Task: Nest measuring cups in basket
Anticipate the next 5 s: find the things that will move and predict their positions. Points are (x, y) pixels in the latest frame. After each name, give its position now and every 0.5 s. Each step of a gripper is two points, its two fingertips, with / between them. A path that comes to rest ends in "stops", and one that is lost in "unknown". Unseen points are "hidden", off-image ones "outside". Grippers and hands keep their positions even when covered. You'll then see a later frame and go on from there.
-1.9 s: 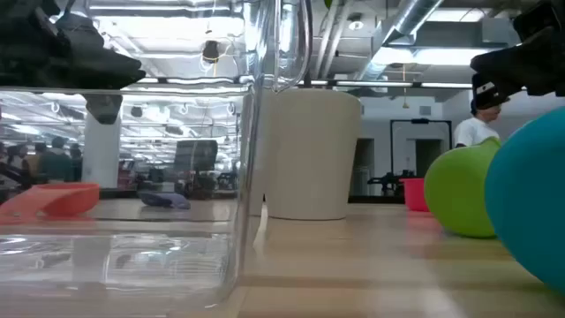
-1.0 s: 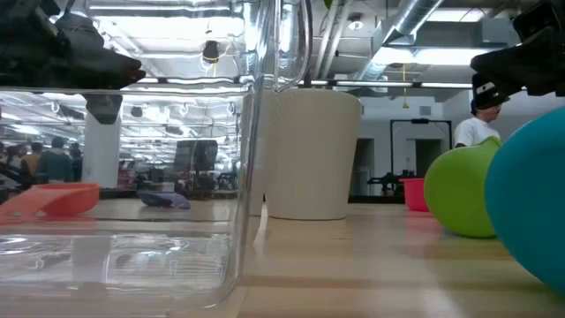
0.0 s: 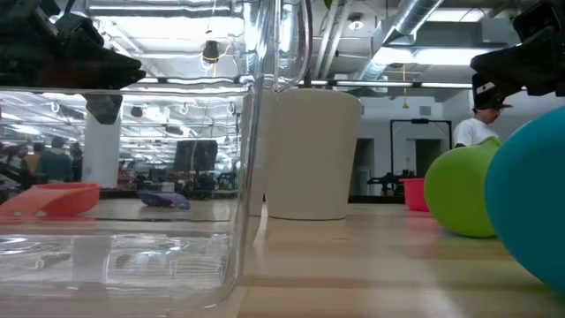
pink-red measuring cup: (423, 194) (423, 194) (423, 194) (423, 194) (423, 194) (423, 194) (423, 194) (423, 194) (421, 194) (417, 164) (450, 34)
robot's left gripper: (144, 73)/(140, 67) (147, 75)/(144, 68) (150, 67)/(148, 59) (151, 69)/(150, 62) (152, 78)/(150, 71) stops
robot's right gripper: (475, 67)/(471, 70) (474, 65)/(470, 68) outside outside (448, 49)/(450, 50) (431, 129)/(432, 130) (413, 159)/(418, 160) (426, 179)/(435, 176) (437, 206)/(443, 202) (431, 168)/(431, 168) (458, 49)/(459, 49)

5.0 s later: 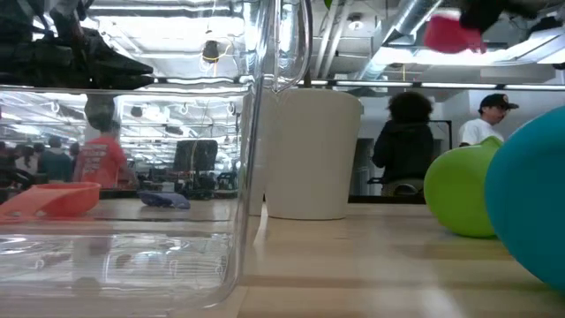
pink-red measuring cup: (450, 34) hidden hidden hidden hidden hidden (162, 6) (123, 24) (87, 36) (74, 72) (52, 160)
robot's left gripper: (153, 79)/(152, 73) (151, 77)/(149, 70) (144, 74)/(141, 66) stops
robot's right gripper: (458, 49)/(459, 49) outside outside outside outside outside (154, 5)/(155, 6) (144, 62)/(146, 63) (144, 82)/(150, 86) (137, 85)/(158, 96) (118, 84)/(149, 101)

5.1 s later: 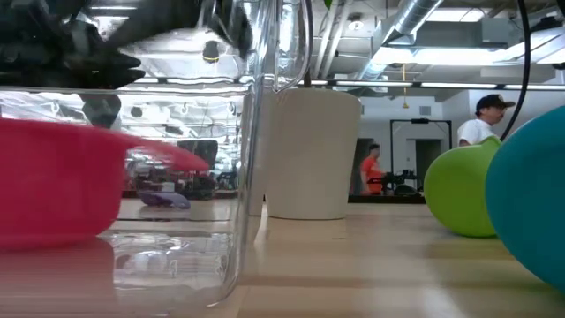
teal measuring cup: (549, 200) (549, 200) (546, 198) (526, 210) (496, 231) (466, 252) stops
robot's right gripper: (84, 41)/(121, 67) outside (470, 22)/(473, 23) (511, 63)/(513, 63) (539, 96)/(542, 98) (495, 109)/(498, 112) (452, 120)/(456, 124) (453, 136)/(464, 147) (449, 161)/(466, 176) (441, 173)/(445, 177) (429, 111)/(432, 117)

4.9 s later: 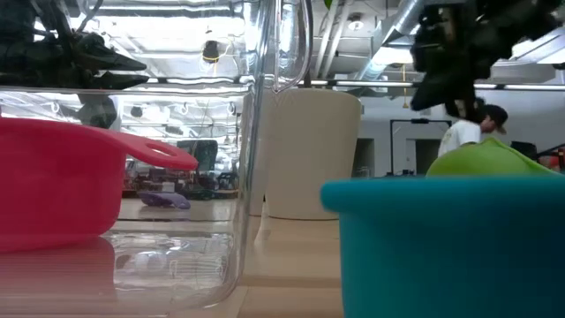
robot's right gripper: (413, 106)/(415, 111) (442, 105)/(444, 108) (468, 135)/(470, 135) (459, 138)/(463, 138) (466, 166)/(463, 160) (456, 189)/(455, 177) (452, 194)/(451, 184) (440, 195)/(442, 190) (443, 173)/(443, 172) (473, 37)/(474, 38) outside

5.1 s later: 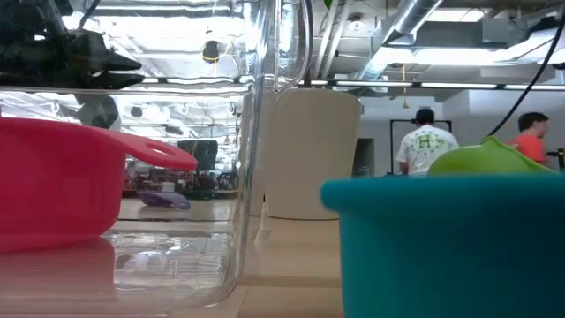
blue measuring cup: hidden hidden hidden (64, 45) (63, 56) (54, 66) (48, 95) (46, 137) (46, 157) stops
robot's right gripper: outside outside outside outside outside/(56, 13) outside/(48, 11) outside/(41, 10) outside/(51, 22) outside outside outside

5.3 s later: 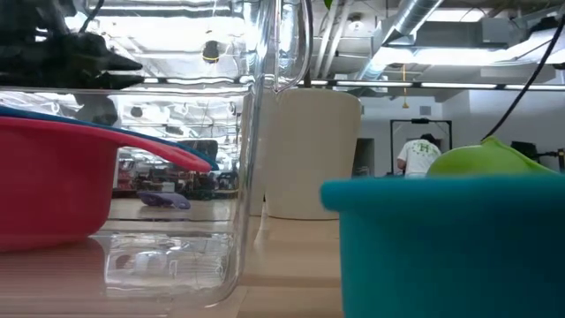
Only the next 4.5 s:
robot's left gripper: (143, 77)/(141, 69) (150, 84)/(149, 76) (154, 86)/(154, 79) stops
robot's right gripper: outside (509, 55)/(511, 56) outside (527, 112)/(531, 115) (504, 114)/(520, 128) outside outside outside outside outside

